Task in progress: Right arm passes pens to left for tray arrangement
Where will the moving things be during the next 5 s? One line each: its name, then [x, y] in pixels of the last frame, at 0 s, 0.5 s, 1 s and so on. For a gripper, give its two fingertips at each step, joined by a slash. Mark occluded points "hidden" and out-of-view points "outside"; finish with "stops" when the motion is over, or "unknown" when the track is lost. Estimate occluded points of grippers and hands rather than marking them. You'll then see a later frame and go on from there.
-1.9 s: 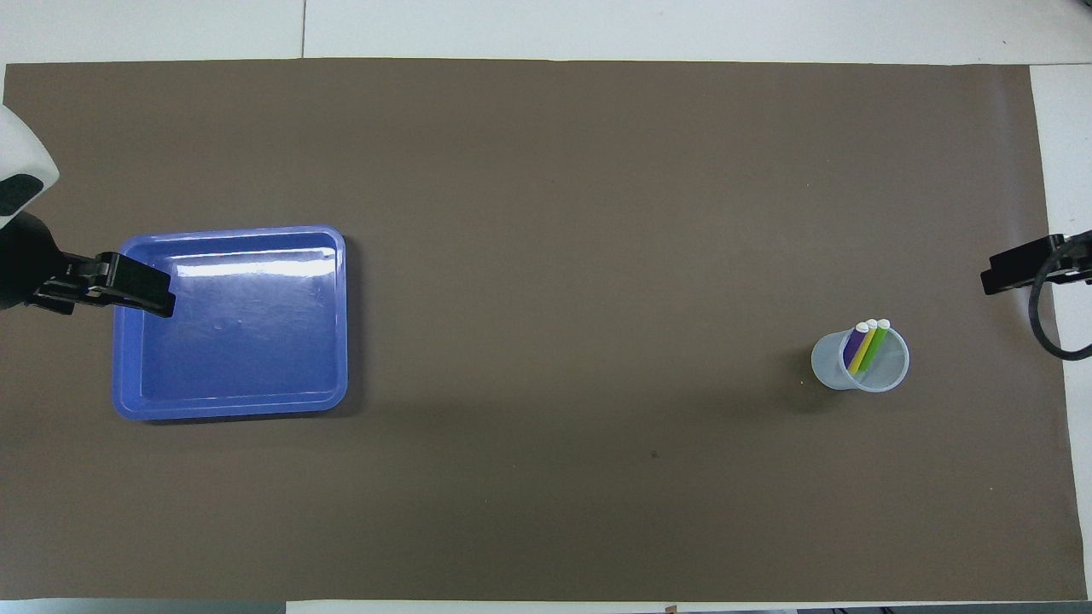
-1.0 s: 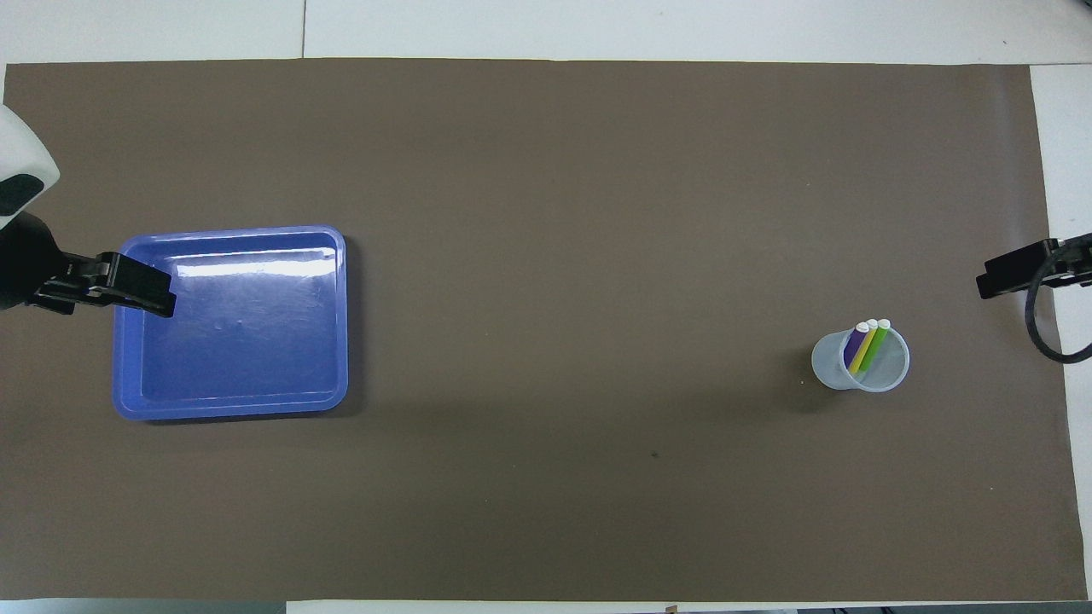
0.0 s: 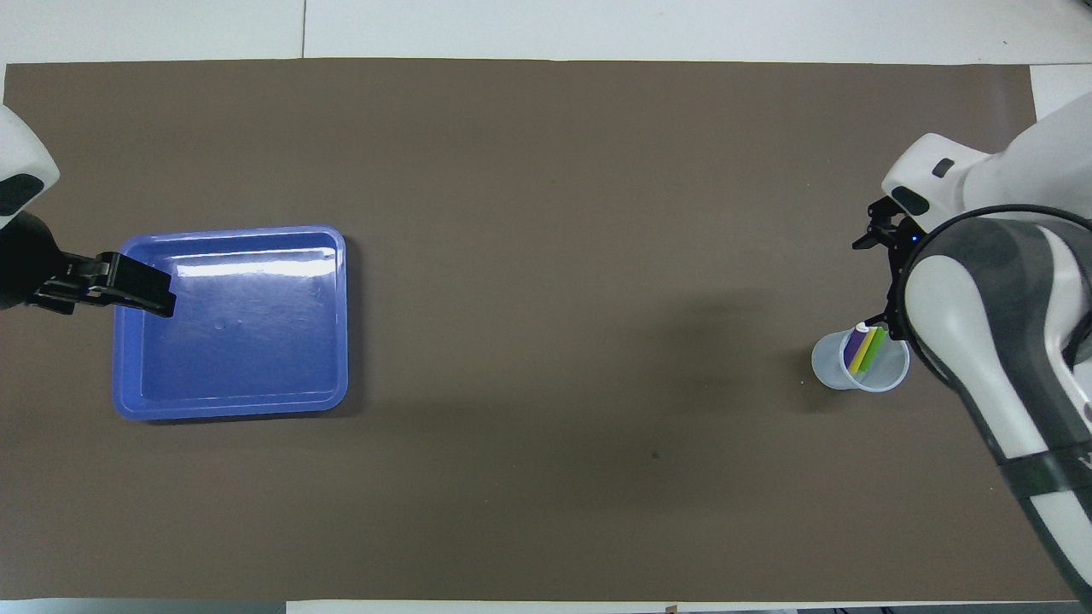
robot's right gripper: [853, 251]/[867, 321] [827, 292]/[849, 354] [839, 309]/[867, 372] [849, 315]/[872, 369] [849, 319]/[871, 370] stops

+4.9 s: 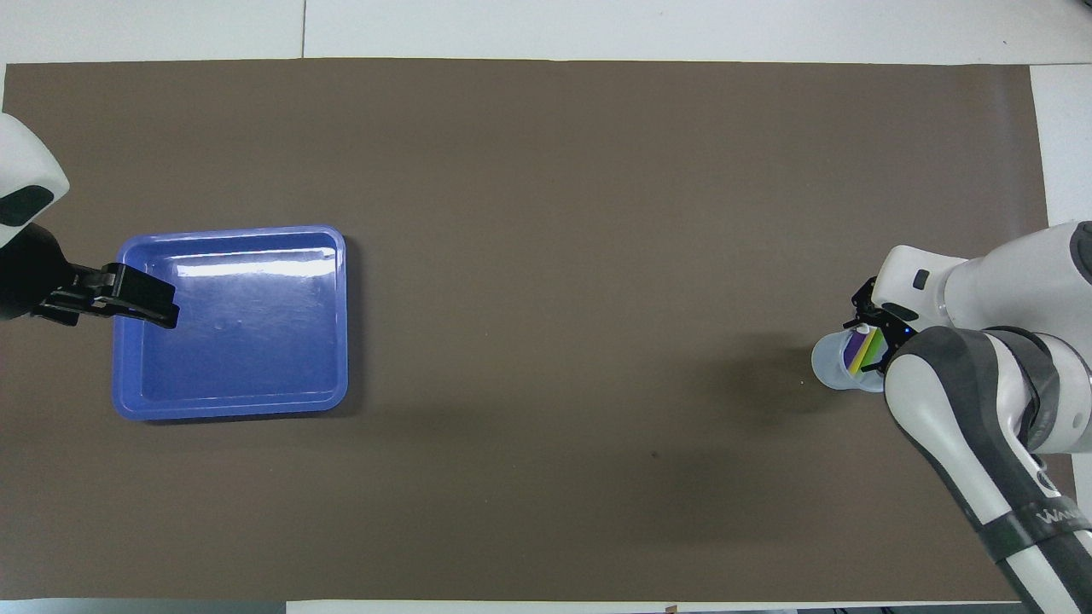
purple pen: [853, 348] [853, 348] [855, 351] [857, 353] [862, 348] [896, 357] [941, 374] [797, 350] [710, 313] [636, 293] [554, 301]
robot's left gripper: [166, 315]/[72, 314] [165, 315]/[72, 314] [165, 316]/[72, 314] [165, 316]/[72, 314] [165, 316]/[72, 314] [167, 318]/[74, 317] [180, 327]/[89, 329] [257, 286]/[187, 342] [365, 246]/[335, 338] [408, 230]/[402, 326] [478, 245]/[476, 336]
robot's right gripper: [848, 326]/[865, 366] [850, 325]/[867, 365] [852, 330]/[865, 360] [858, 335]/[866, 355] [866, 339]/[871, 352] [912, 347]/[918, 361] [930, 358]/[930, 373] [820, 339]/[813, 346] [707, 304]/[696, 302] [621, 302]/[610, 297] [571, 318]/[560, 313]

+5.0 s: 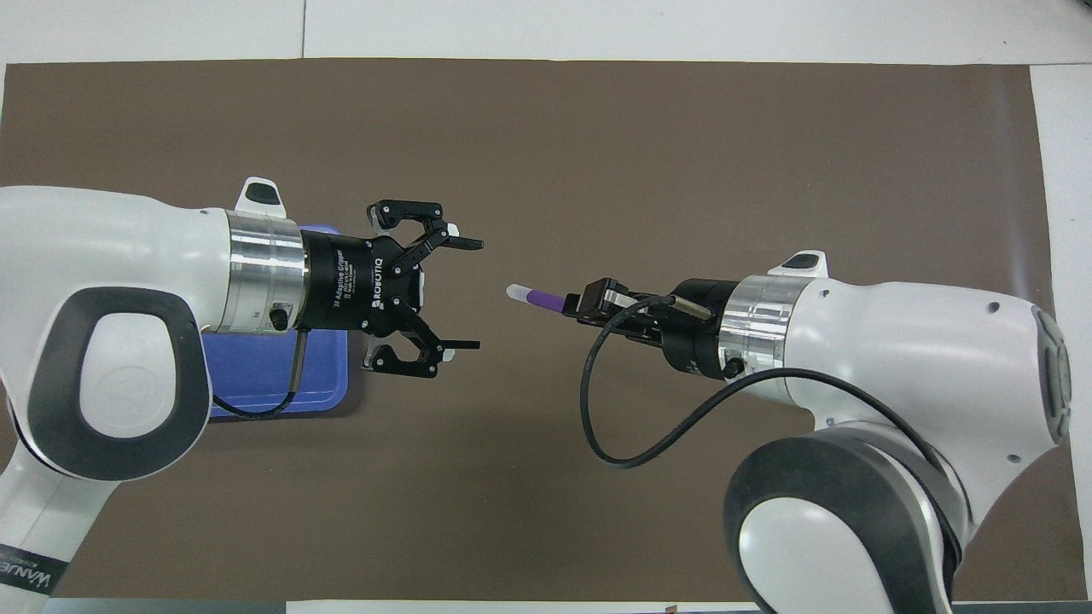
purple pen: [549, 302] [539, 310] [537, 310] [537, 310] [537, 310] [536, 311] [523, 300] [455, 302] [374, 323] [293, 338] [293, 340]
robot's left gripper: [481, 245]/[479, 335] [508, 251]/[512, 338] [535, 275]/[536, 351] [537, 284]/[538, 338] [538, 294]/[539, 322] [537, 298]/[537, 316] [517, 282]/[517, 299] [469, 272]/[467, 288] [356, 306]/[347, 316] [299, 323]/[286, 325] [302, 330]/[290, 331]
robot's right gripper: [570, 319]/[558, 314] [566, 321]/[554, 316] [565, 321]/[554, 316] [566, 321]/[554, 316] [565, 322]/[553, 317] [566, 319]/[554, 314] [585, 326]/[544, 307] [702, 340]/[641, 350] [828, 318]/[797, 386] [861, 265]/[876, 339] [854, 283]/[876, 347]

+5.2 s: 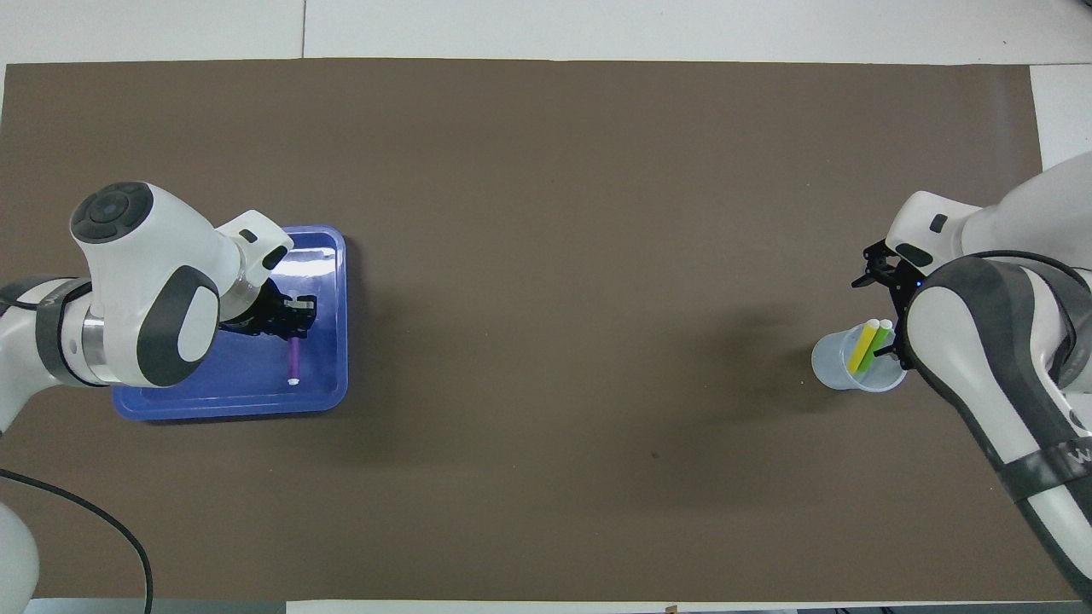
yellow pen: [862, 348] [862, 348] [862, 348] [862, 348] [862, 351] [862, 350] [889, 353] [874, 355] [716, 330] [599, 306] [551, 304]
robot's left gripper: [299, 329]/[287, 330] [298, 334]/[286, 335] [310, 330]/[271, 336] [316, 324]/[257, 333] [297, 286]/[231, 308] [336, 260]/[275, 315] [370, 270]/[319, 344] [376, 255]/[348, 342] [383, 232]/[374, 326] [444, 240]/[444, 333] [504, 255]/[515, 341]
robot's right gripper: [861, 292]/[881, 354] [868, 313]/[884, 363] [864, 315]/[879, 361] [865, 318]/[878, 360] [864, 323]/[873, 352] [871, 329]/[875, 344] [905, 328]/[909, 342] [890, 340]/[886, 353] [713, 313]/[701, 317] [606, 305]/[593, 303] [582, 306]/[569, 302]

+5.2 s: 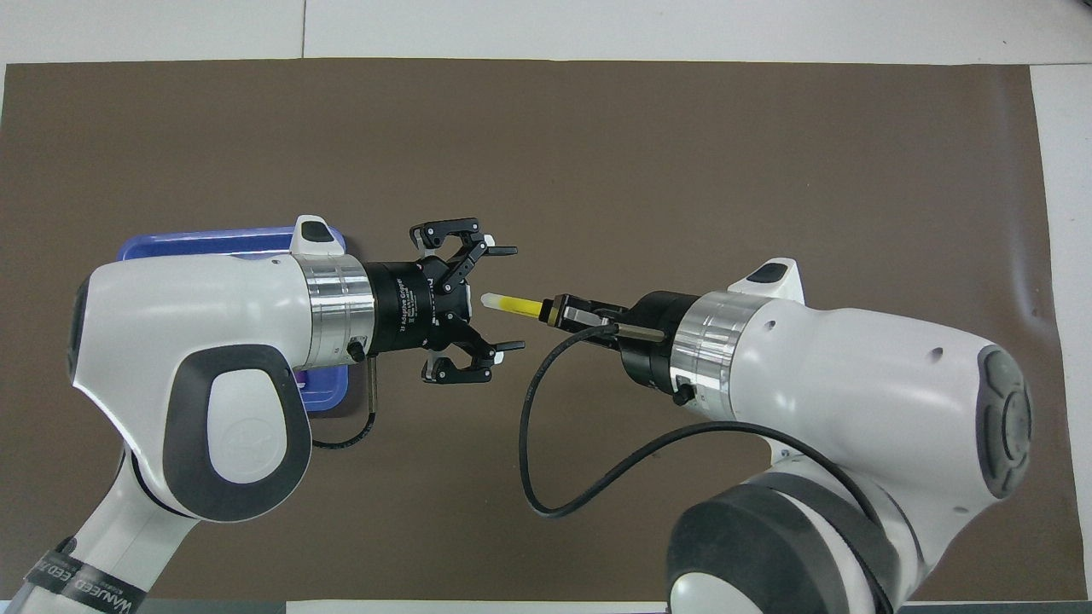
yellow pen: [524, 307] [522, 310] [522, 312] [526, 309] [521, 302] [502, 291] [427, 292] [308, 318] [240, 334] [229, 339] [239, 341]
robot's left gripper: [508, 249]/[516, 335] [512, 252]/[516, 335] [516, 263]/[518, 324] [524, 293]/[524, 309] [523, 292]/[523, 308] [500, 274]/[500, 290] [427, 278]/[424, 292] [295, 305]/[288, 314] [226, 329]/[215, 332] [236, 325]/[225, 327] [243, 334]/[232, 336]
robot's right gripper: [552, 320]/[539, 316] [553, 323]/[540, 319] [555, 321]/[542, 317] [561, 313]/[548, 309] [563, 316]/[544, 310] [653, 352]/[584, 340] [844, 346]/[768, 350] [899, 321]/[833, 331] [901, 321]/[857, 332] [890, 319]/[862, 327] [885, 321]/[859, 328]

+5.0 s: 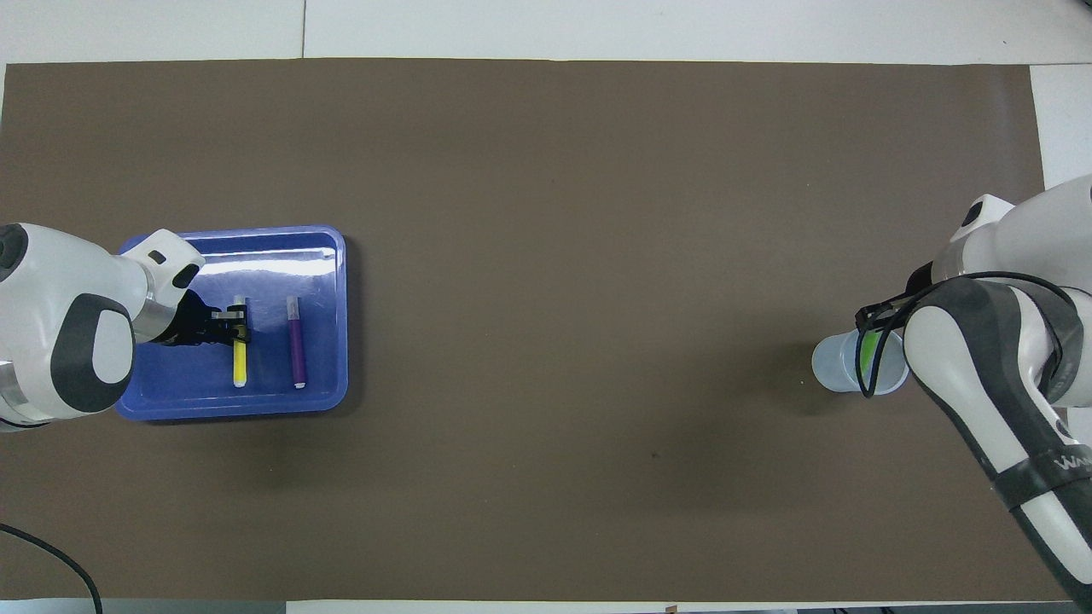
green pen: [868, 350] [869, 350] [890, 343] [904, 326] [776, 305] [545, 305] [522, 314] [517, 321] stops
robot's left gripper: [243, 333]/[232, 336] [258, 330]/[211, 340] [258, 326]/[202, 337] [270, 284]/[207, 311] [334, 261]/[284, 327] [395, 234]/[389, 325] [469, 259]/[494, 341] [485, 284]/[511, 366] [488, 280]/[515, 359] [500, 282]/[527, 360] [506, 291]/[527, 353]
robot's right gripper: [885, 321]/[859, 328] [878, 324]/[864, 327] [891, 322]/[879, 325] [922, 274]/[907, 279] [745, 268]/[732, 263] [578, 290]/[566, 281] [561, 304]/[550, 295] [555, 309]/[544, 300] stops

